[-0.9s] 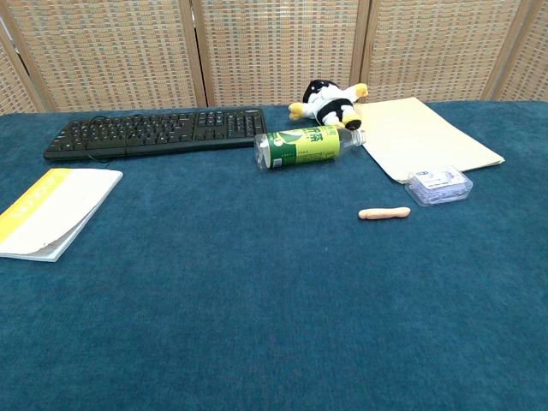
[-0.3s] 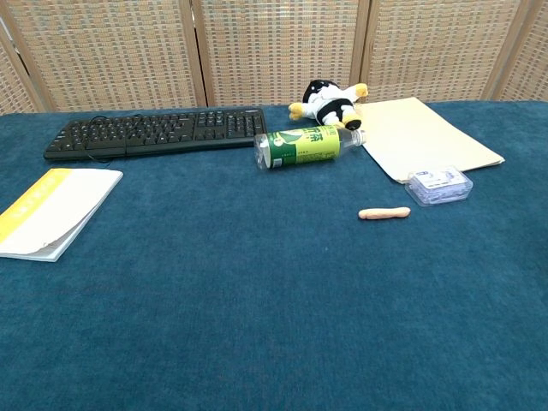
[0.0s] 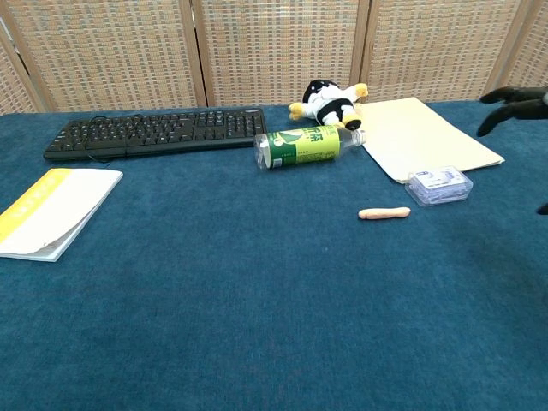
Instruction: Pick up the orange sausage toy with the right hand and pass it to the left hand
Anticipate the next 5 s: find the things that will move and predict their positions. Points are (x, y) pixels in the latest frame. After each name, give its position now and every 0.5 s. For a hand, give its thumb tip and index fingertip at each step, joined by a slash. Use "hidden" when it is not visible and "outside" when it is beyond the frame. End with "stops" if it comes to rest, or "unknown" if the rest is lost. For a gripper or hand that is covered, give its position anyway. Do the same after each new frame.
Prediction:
orange sausage toy: (384, 213) (384, 213) (384, 213) (384, 213) (383, 214) (378, 210) (344, 196) (270, 163) (233, 169) (239, 167) (245, 167)
right robot hand: (539, 211)/(479, 134) (429, 214)/(404, 183) (409, 220)/(393, 199) (404, 219)/(392, 207) (397, 218)/(389, 209) (387, 212)/(382, 204) (353, 201)/(350, 190) (283, 174)/(283, 161) (247, 181)/(247, 170) (252, 178)/(253, 167) (258, 179)/(259, 167)
left robot hand: outside outside outside outside outside outside outside (5, 152)/(68, 33) (105, 166)/(158, 94) (183, 176)/(211, 142) (219, 182)/(241, 152)

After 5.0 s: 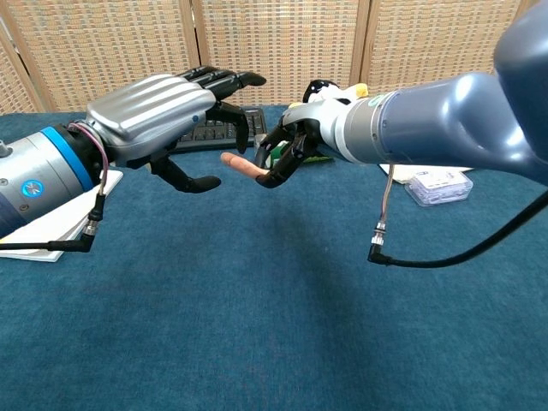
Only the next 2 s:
orange sausage toy: (245, 167) (247, 168) (252, 170) (255, 165) (242, 155)
right robot hand: (258, 179)/(259, 167) (259, 181)/(261, 169) (264, 181)/(266, 169) (268, 178)/(268, 167) (293, 171)/(291, 159)
left robot hand: (219, 182)/(241, 152) (237, 178)/(253, 156) (246, 180)/(258, 163) (252, 173)/(259, 162) (235, 160)/(242, 150)

